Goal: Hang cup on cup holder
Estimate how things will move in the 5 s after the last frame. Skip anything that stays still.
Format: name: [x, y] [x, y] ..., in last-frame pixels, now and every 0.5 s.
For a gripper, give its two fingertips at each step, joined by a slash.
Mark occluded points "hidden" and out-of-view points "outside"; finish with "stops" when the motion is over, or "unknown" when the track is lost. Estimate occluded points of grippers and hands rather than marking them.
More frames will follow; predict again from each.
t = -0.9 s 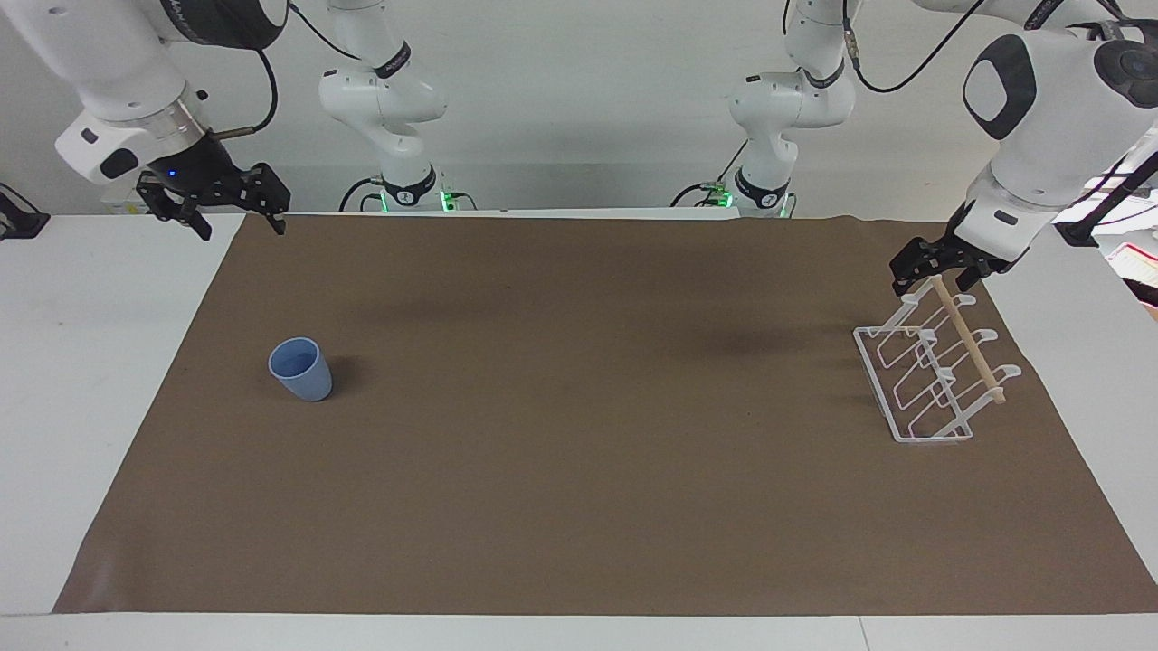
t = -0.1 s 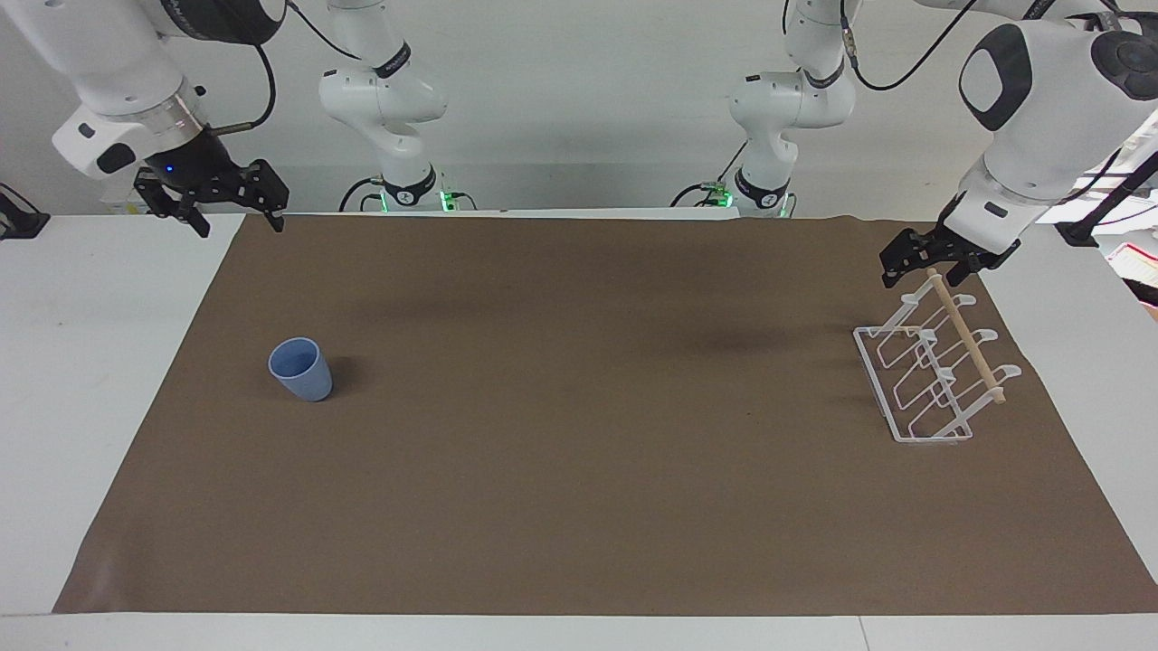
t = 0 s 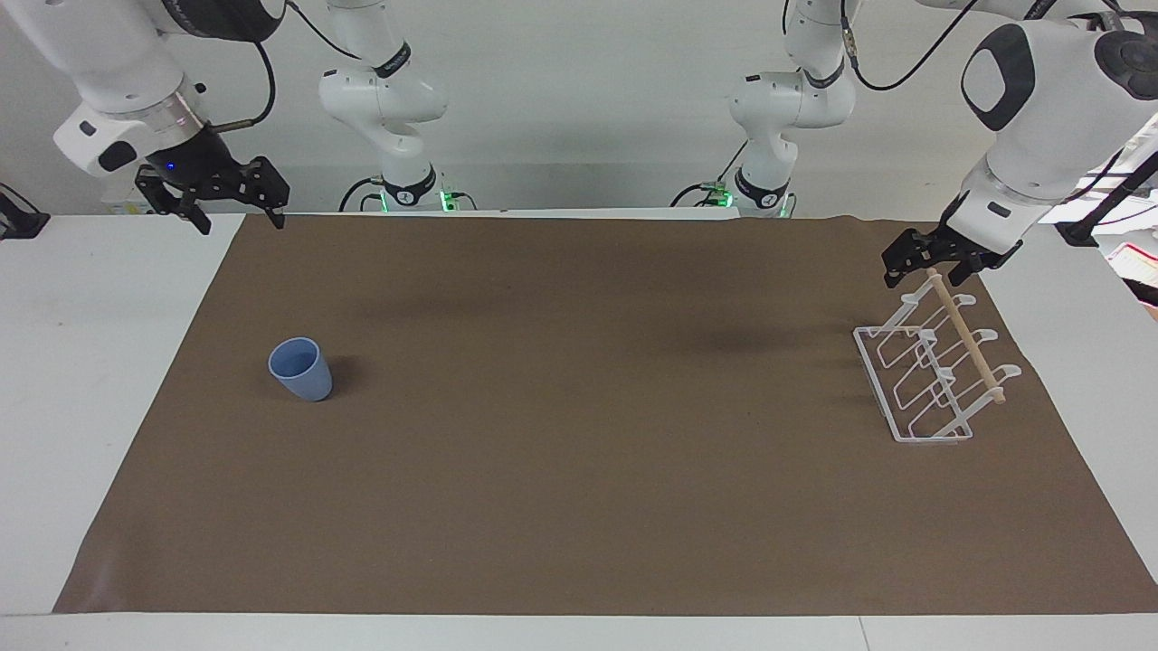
blue plastic cup: [300, 369] [300, 369] [300, 369] [302, 368] [325, 359] [523, 303] [667, 269] [717, 258] [723, 254] [732, 258] [781, 278]
robot's left gripper: [893, 281]/[952, 279] [899, 281]/[959, 278] [899, 281]/[959, 278] [899, 281]/[959, 278] [899, 281]/[959, 278] [884, 273]/[941, 267] [807, 268]/[839, 240] [799, 286]/[794, 239] [756, 285]/[750, 238] [734, 283]/[729, 247] [787, 302]/[778, 266]
robot's right gripper: [210, 229]/[279, 224] [202, 303]/[266, 297] [233, 352]/[289, 347] [257, 371]/[299, 365] [296, 367]/[299, 366] [477, 313]/[478, 312] [660, 277]/[661, 276] [699, 260]/[701, 260] [702, 257]/[704, 256] [701, 257]/[703, 257] [647, 292]/[662, 287]

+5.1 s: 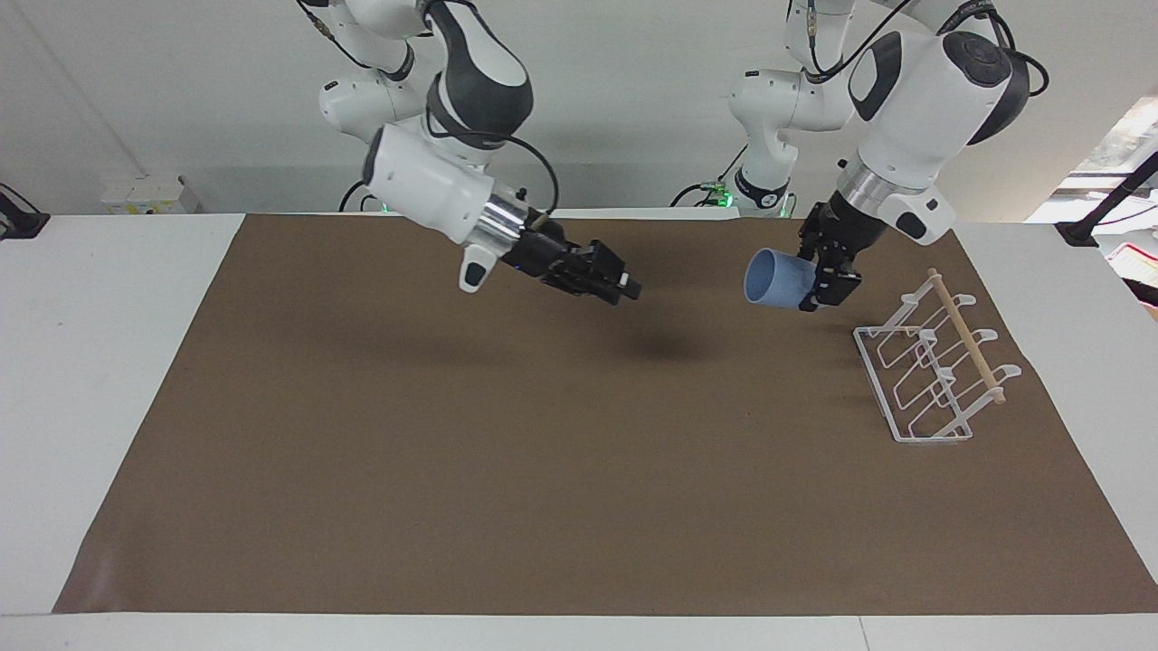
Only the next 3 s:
blue plastic cup: [787, 280] [881, 322] [975, 331] [982, 353] [969, 365] [938, 380] [925, 387]
robot's left gripper: [808, 307]/[798, 271] [898, 344]/[897, 306] [984, 354]/[987, 309] [1000, 385]/[998, 339] [983, 389]/[977, 345] [972, 393]/[960, 338] [971, 399]/[970, 341]
robot's right gripper: [619, 298]/[637, 292] [401, 303]/[450, 300] [262, 224]/[326, 233] [236, 223]/[303, 230] stops

